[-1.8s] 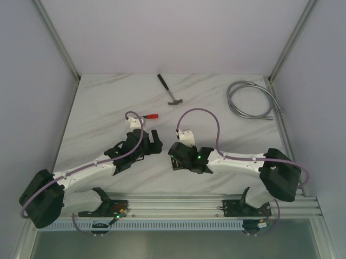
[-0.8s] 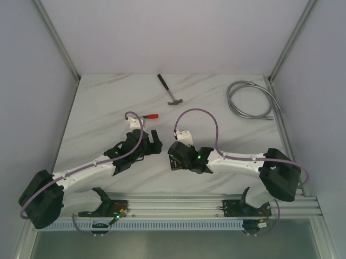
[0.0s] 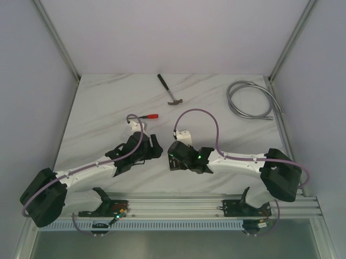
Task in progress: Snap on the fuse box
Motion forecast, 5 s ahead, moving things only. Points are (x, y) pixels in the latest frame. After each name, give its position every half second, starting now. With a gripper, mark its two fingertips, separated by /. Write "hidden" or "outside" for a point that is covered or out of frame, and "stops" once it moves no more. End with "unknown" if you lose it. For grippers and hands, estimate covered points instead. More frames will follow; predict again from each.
robot's left gripper: (150, 150)/(162, 149) (157, 160)/(167, 159) (159, 162)/(168, 162) (161, 163)/(169, 163) (162, 165)/(170, 164) (162, 165)/(170, 164) (162, 165)/(170, 164) (163, 165)/(170, 164) (162, 165)/(170, 164) (164, 161)/(172, 160) (155, 147)/(167, 145)
robot's right gripper: (182, 162)/(184, 161) (183, 162)/(184, 161) (182, 160)/(183, 159) (184, 160)/(184, 160) (185, 161)/(186, 161) (185, 161)/(185, 161) (185, 161)/(185, 161) (185, 162)/(185, 162) (185, 161)/(185, 161) (184, 158)/(184, 158) (180, 147)/(187, 145)

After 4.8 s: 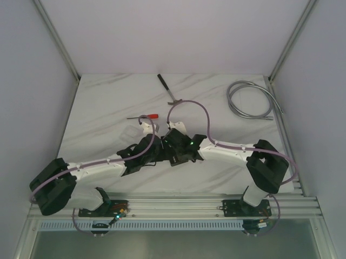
clear plastic fuse box cover: (131, 134) hidden hidden hidden (148, 135) (149, 135) (160, 135) (170, 136) (175, 136) (176, 136) (181, 137)
robot's left gripper: (164, 152)/(174, 151) (124, 138)/(140, 131) (114, 132)/(129, 125) (129, 139)/(143, 134) (140, 142)/(154, 139) (130, 136)/(142, 131) (135, 135)/(148, 130) (168, 130)/(180, 129) (162, 125)/(176, 123) (133, 136)/(149, 131) (131, 135)/(146, 130)
robot's right gripper: (182, 154)/(185, 153) (185, 146)/(200, 141) (186, 149)/(203, 144) (187, 149)/(204, 144) (187, 149)/(204, 144) (188, 150)/(205, 144) (185, 147)/(202, 141) (187, 140)/(204, 136) (181, 128)/(195, 124) (169, 133)/(182, 123) (171, 136)/(182, 125)

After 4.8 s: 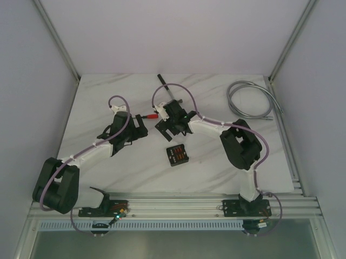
clear plastic fuse box cover: (178, 136) (188, 139) (201, 147) (203, 148) (204, 150) (205, 152) (205, 152) (205, 153) (195, 161) (191, 165) (191, 165)
robot's left gripper: (131, 135)/(146, 130) (131, 136)/(147, 131) (137, 139)/(152, 135) (158, 152)/(166, 152) (160, 151)/(167, 151) (159, 143)/(168, 143) (156, 148)/(167, 148) (147, 146)/(163, 145) (141, 142)/(157, 141) (133, 142)/(149, 141) (127, 143)/(143, 140)
robot's right gripper: (167, 136)/(179, 124) (181, 132)/(195, 125) (198, 139)/(214, 137) (199, 138)/(216, 136) (208, 138)/(225, 137) (211, 146)/(228, 146) (217, 139)/(234, 140) (215, 145)/(231, 145) (204, 160)/(220, 158) (196, 163)/(211, 157) (193, 164)/(200, 148)

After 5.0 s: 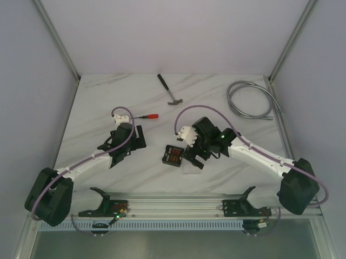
clear plastic fuse box cover: (191, 165) (191, 165) (191, 165) (191, 165) (191, 165) (191, 165) (190, 164) (177, 152) (174, 152) stops
robot's left gripper: (127, 143)/(143, 140) (125, 143)/(142, 139) (125, 143)/(142, 139) (125, 143)/(142, 139) (125, 143)/(142, 139) (125, 143)/(142, 139) (125, 143)/(142, 139) (120, 146)/(136, 140) stops
robot's right gripper: (193, 164)/(201, 148) (191, 172)/(190, 154) (190, 175)/(188, 157) (190, 174)/(188, 157) (191, 174)/(189, 157) (190, 174)/(189, 157) (191, 174)/(191, 157) (174, 158)/(179, 141) (169, 159)/(175, 143) stops

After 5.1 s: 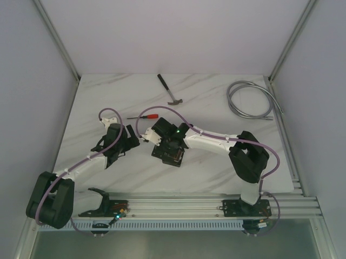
robot's left gripper: (122, 146)/(137, 139) (122, 146)/(137, 139) (122, 146)/(137, 139) (122, 146)/(138, 139) (133, 146)/(145, 142) (150, 149)/(161, 148) (158, 151)/(168, 151) (162, 153)/(169, 153) (164, 151)/(171, 151) (163, 154)/(170, 154) (163, 156)/(170, 157)
robot's right gripper: (168, 159)/(173, 143) (169, 161)/(174, 145) (169, 162)/(174, 145) (169, 163)/(174, 146) (165, 155)/(174, 139) (179, 152)/(188, 150) (177, 155)/(185, 156) stops

